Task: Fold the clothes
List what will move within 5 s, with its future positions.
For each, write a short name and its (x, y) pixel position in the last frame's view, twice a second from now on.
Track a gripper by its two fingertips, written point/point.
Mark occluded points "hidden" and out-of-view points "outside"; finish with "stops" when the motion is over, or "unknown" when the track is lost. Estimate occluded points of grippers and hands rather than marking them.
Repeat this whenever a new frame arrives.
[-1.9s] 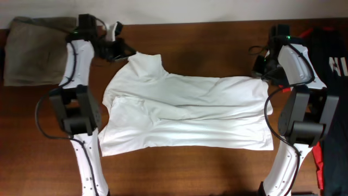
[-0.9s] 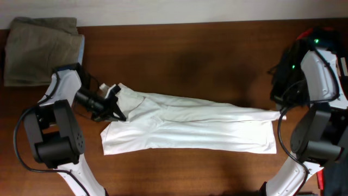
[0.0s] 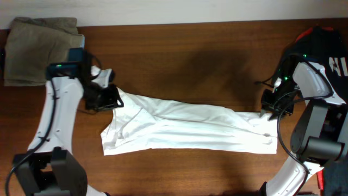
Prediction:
white t-shirt: (183, 126) (183, 127) (167, 124) (151, 120) (157, 120) (156, 120) stops
robot's left gripper: (116, 106)/(122, 105) (137, 118)/(137, 118) (94, 120)/(94, 120) (77, 99)/(99, 84) (85, 96)/(108, 83) (84, 97)/(108, 84) (84, 97)/(107, 84) (84, 97)/(108, 84) (83, 98)/(107, 85) (84, 117)/(106, 104) (96, 133)/(113, 121)
robot's right gripper: (261, 116)/(266, 119) (241, 127)/(241, 127) (230, 109)/(233, 110) (237, 104)/(259, 113) (225, 121)/(225, 121) (210, 99)/(210, 99) (175, 113)/(175, 113) (184, 108)/(192, 109) (155, 122)/(167, 121) (248, 82)/(271, 94) (270, 83)/(291, 98)

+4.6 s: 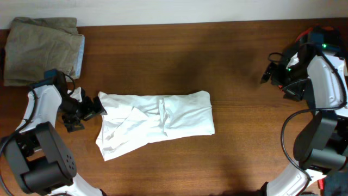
white t-shirt: (152, 121) (154, 120) (146, 116) (131, 111) (135, 114) (137, 114) (138, 114) (139, 119) (141, 120) (150, 121) (152, 121)
robot's left gripper: (85, 126)/(106, 112) (103, 130)/(119, 119) (109, 126)/(109, 126) (116, 87)/(116, 87) (145, 111)/(152, 111) (97, 90)/(124, 86) (134, 113)/(134, 113) (144, 138)/(157, 136) (154, 108)/(164, 109) (171, 114)/(179, 115) (181, 138)/(188, 139)
robot's right gripper: (261, 82)/(283, 96) (270, 83)/(291, 98) stops

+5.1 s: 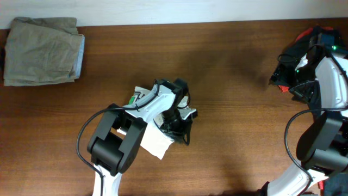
white t-shirt: (152, 121) (153, 120) (153, 120) (153, 120) (135, 92) (87, 47) (53, 39) (42, 47) stops
robot's left gripper: (183, 142)/(189, 143) (126, 89)/(150, 89) (111, 92)/(136, 91) (129, 114)/(143, 109) (124, 81)/(125, 81) (71, 38)/(72, 38) (27, 40)/(27, 40) (3, 44)/(23, 38) (63, 43)/(66, 42) (44, 82)/(76, 71) (88, 103)/(119, 106)

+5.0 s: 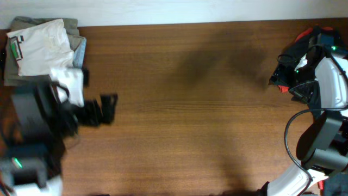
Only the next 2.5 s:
robot's left gripper: (84, 94)/(116, 96) (98, 121)/(126, 126) (87, 126)/(115, 123) stops
robot's right gripper: (270, 84)/(292, 98) (270, 84)/(291, 99) (270, 84)/(291, 99) (267, 80)/(290, 94) (245, 112)/(271, 112) (247, 117)/(272, 119)

